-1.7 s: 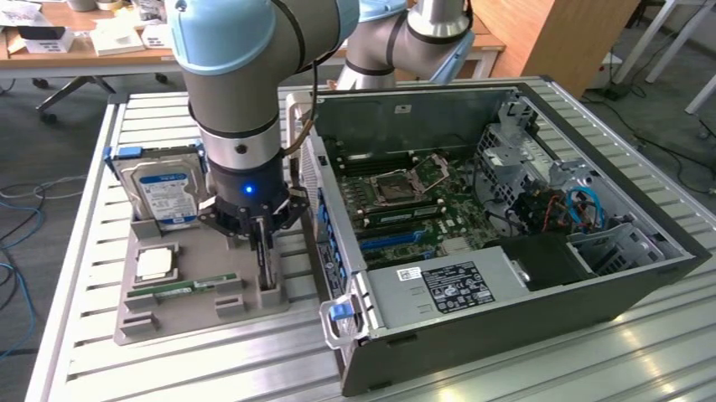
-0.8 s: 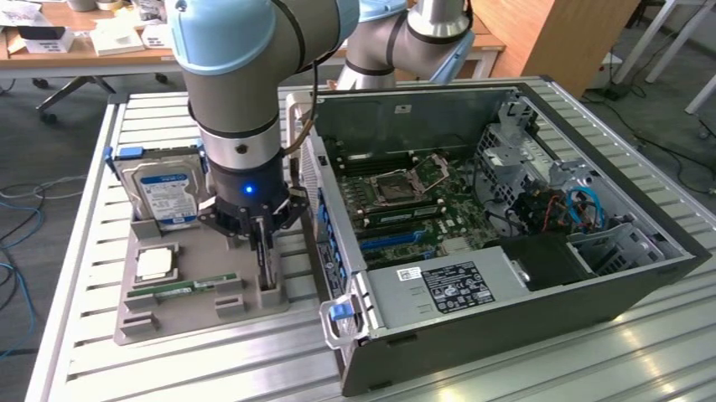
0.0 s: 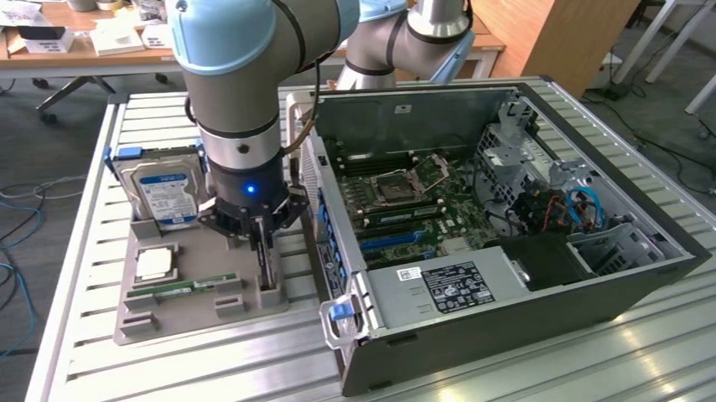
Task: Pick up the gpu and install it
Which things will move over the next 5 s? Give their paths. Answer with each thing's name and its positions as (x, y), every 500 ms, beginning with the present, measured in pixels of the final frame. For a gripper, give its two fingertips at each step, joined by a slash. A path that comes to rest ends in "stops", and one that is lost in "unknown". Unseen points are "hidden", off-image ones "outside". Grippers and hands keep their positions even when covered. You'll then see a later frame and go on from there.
graphics card: (264, 252) (262, 238) (259, 223) (257, 209) (255, 197) (254, 185) (252, 171) (250, 158) (248, 146) (247, 140) (247, 133)
gripper: (266, 246)/(254, 248) (266, 244)/(254, 246) (263, 214)/(249, 216) (262, 201)/(248, 203) (260, 189)/(246, 191) (259, 178)/(244, 180) (258, 167)/(243, 169) (257, 154)/(241, 156) (256, 143)/(239, 145) (255, 135)/(238, 137) (254, 131)/(237, 132)

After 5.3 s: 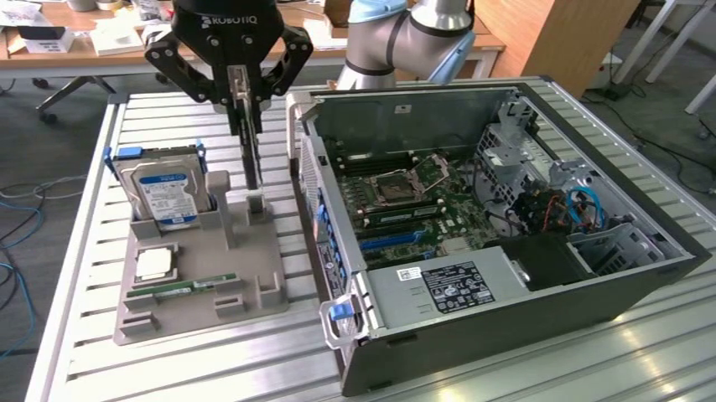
graphics card: (246, 131) (249, 130) (257, 129) (271, 128) (294, 127) (312, 126) (329, 125) (345, 124) (361, 123) (375, 122) (388, 121)
gripper: (254, 131)/(237, 132) (257, 131)/(240, 132) (266, 130)/(249, 131) (280, 129)/(263, 130) (298, 127)/(283, 128) (316, 125)/(301, 127) (331, 124)/(316, 126) (349, 123)/(334, 124) (364, 121)/(349, 123) (378, 120)/(364, 122) (393, 119)/(379, 120)

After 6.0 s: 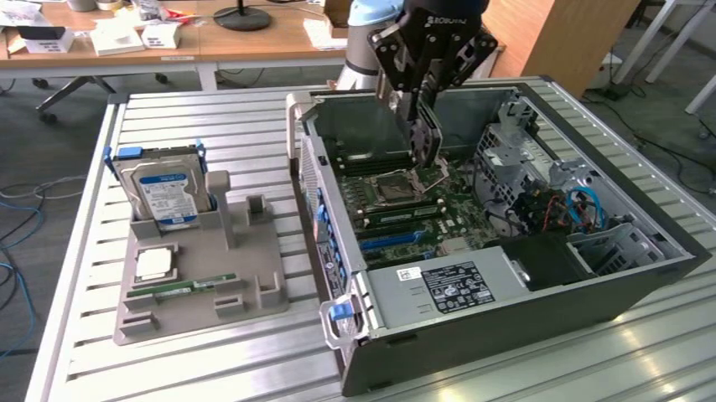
graphics card: (415, 118) (427, 117) (440, 115) (457, 114) (471, 113) (480, 113) (491, 112) (496, 111) (500, 110) stops
gripper: (421, 117)/(407, 118) (435, 116)/(422, 117) (450, 114)/(437, 115) (465, 113)/(453, 114) (479, 112)/(467, 113) (491, 111)/(479, 112) (503, 110)/(491, 111) (507, 110)/(495, 111) (509, 109)/(498, 110) stops

